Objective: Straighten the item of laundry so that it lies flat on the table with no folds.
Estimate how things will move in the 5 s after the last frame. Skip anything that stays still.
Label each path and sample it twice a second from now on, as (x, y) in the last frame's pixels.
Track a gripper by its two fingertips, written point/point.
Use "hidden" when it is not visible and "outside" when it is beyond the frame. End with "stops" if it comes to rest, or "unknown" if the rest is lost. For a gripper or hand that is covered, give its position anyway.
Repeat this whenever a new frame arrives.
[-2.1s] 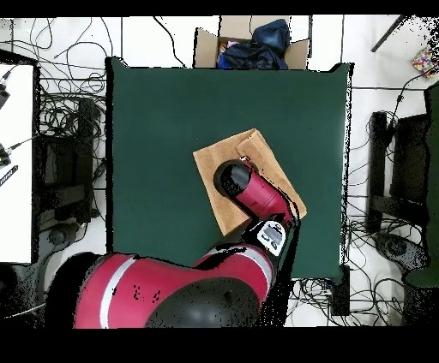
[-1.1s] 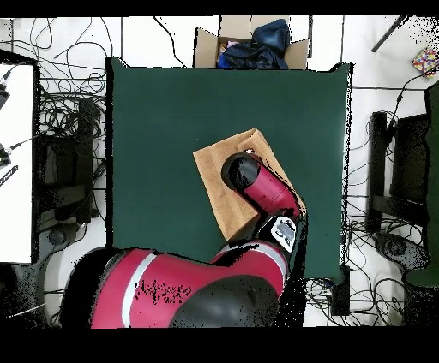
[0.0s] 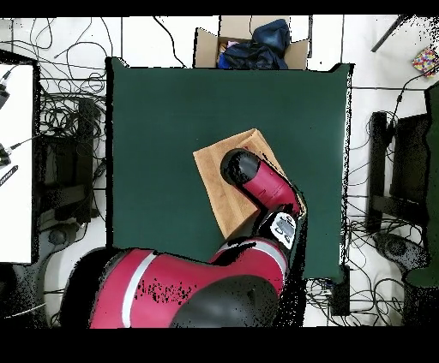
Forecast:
gripper: (247, 160)/(253, 170) (246, 159)/(253, 169) (238, 160)/(245, 170) (226, 159)/(234, 168) (243, 149)/(251, 158) (250, 149)/(258, 157) (252, 148)/(260, 157) (254, 141)/(262, 150) (256, 137)/(264, 146) (255, 132)/(263, 140) (249, 133)/(257, 142)

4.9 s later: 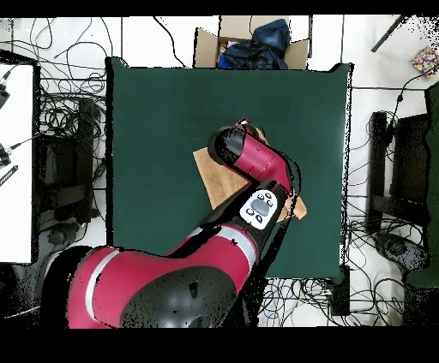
gripper: (254, 130)/(262, 139) (242, 141)/(250, 150) (246, 134)/(254, 143) (247, 133)/(256, 142) (244, 137)/(252, 146) (235, 146)/(243, 156) (240, 148)/(248, 157) (240, 151)/(248, 160) (240, 150)/(247, 159) (246, 148)/(254, 158) (250, 155)/(257, 165)

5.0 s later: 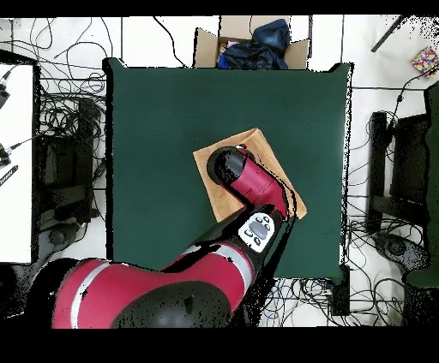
tan towel: (247, 184) (247, 184) (247, 184) (247, 184) (247, 184) (249, 184) (253, 184) (255, 184) stops
gripper: (249, 157)/(256, 167) (249, 179)/(256, 188) (264, 196)/(272, 205) (267, 194)/(275, 202) (260, 182)/(269, 190) (263, 179)/(271, 187) (272, 180)/(280, 188) (274, 179)/(283, 187) (278, 172)/(286, 180) (285, 171)/(294, 179) (298, 170)/(307, 178)

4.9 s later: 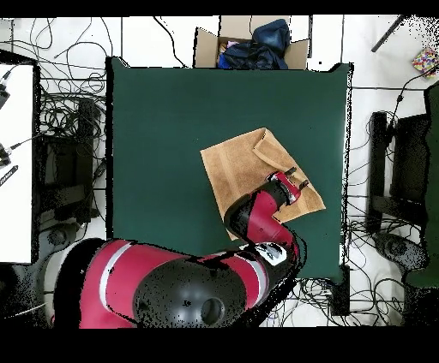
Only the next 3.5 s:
gripper: (297, 170)/(306, 179) (301, 167)/(310, 176) (303, 167)/(312, 176) (307, 166)/(316, 176) (305, 174)/(314, 184) (305, 179)/(313, 189) (304, 177)/(313, 186) (296, 180)/(305, 189)

